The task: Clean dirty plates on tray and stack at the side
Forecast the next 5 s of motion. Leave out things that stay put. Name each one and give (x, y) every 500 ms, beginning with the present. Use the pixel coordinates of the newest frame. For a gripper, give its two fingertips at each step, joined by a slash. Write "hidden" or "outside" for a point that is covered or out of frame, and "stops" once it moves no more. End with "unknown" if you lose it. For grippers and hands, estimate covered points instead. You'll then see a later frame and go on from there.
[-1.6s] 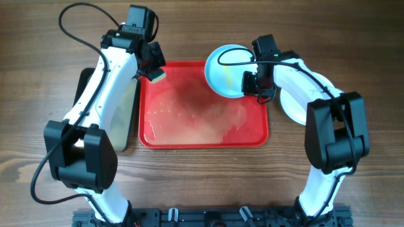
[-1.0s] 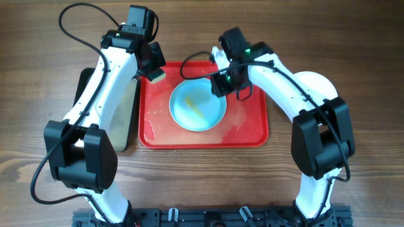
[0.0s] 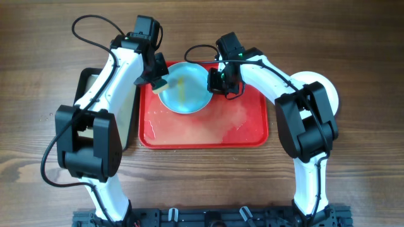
light blue plate: (185, 88) (184, 92) (183, 94) (183, 95) (183, 95) (183, 94) (182, 96) (181, 97) (184, 100) (204, 89) (224, 77)
green and yellow sponge: (159, 84) (184, 97) (193, 103) (177, 100) (177, 94) (180, 92) (184, 101) (187, 111) (183, 96) (175, 91) (167, 86)
robot's left gripper: (155, 76)/(155, 76) (175, 88)/(175, 88) (195, 88)/(195, 88) (168, 93)/(168, 93) (203, 92)/(204, 92) (175, 90)/(175, 90) (197, 83)/(197, 83) (166, 106)/(167, 106) (171, 77)/(171, 77) (156, 75)/(156, 75) (159, 76)/(159, 76)
robot's right gripper: (211, 91)/(211, 91) (209, 92)/(209, 92) (209, 92)/(209, 92) (208, 93)/(208, 93) (210, 91)/(211, 91) (208, 93)/(208, 93) (209, 93)/(209, 93) (207, 94)/(208, 94) (208, 101)/(208, 101) (253, 70)/(253, 70) (254, 69)/(255, 69)

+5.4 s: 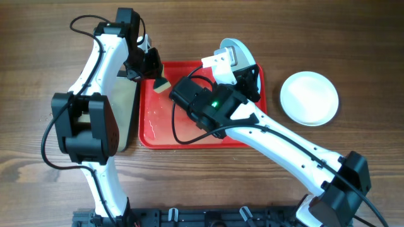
light blue plate: (241, 68) (221, 86) (309, 89) (310, 93) (310, 97) stops
green and yellow sponge: (161, 82) (161, 82) (161, 82) (139, 89) (118, 95) (110, 101) (105, 107) (102, 111) stops
robot's left gripper: (159, 75)/(159, 75) (159, 75)/(159, 75) (159, 75)/(159, 75) (150, 74)/(150, 74) (110, 83)/(110, 83) (94, 98)/(121, 86) (102, 71)/(130, 55) stops
robot's right gripper: (256, 67)/(256, 67) (252, 76)/(253, 76) (334, 104)/(335, 104) (320, 103)/(331, 112) (267, 76)/(287, 78) (250, 81)/(274, 81) (271, 62)/(308, 58) (276, 71)/(314, 67) (272, 104)/(308, 91) (263, 127)/(295, 113) (262, 127)/(294, 113)

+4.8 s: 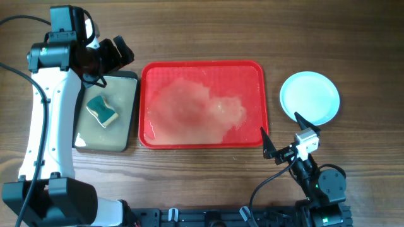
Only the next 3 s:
robot's left gripper: (104, 71)/(132, 55) (114, 67)/(145, 54) (105, 92)/(137, 88) (103, 119)/(133, 115) (102, 122)/(132, 117) stops

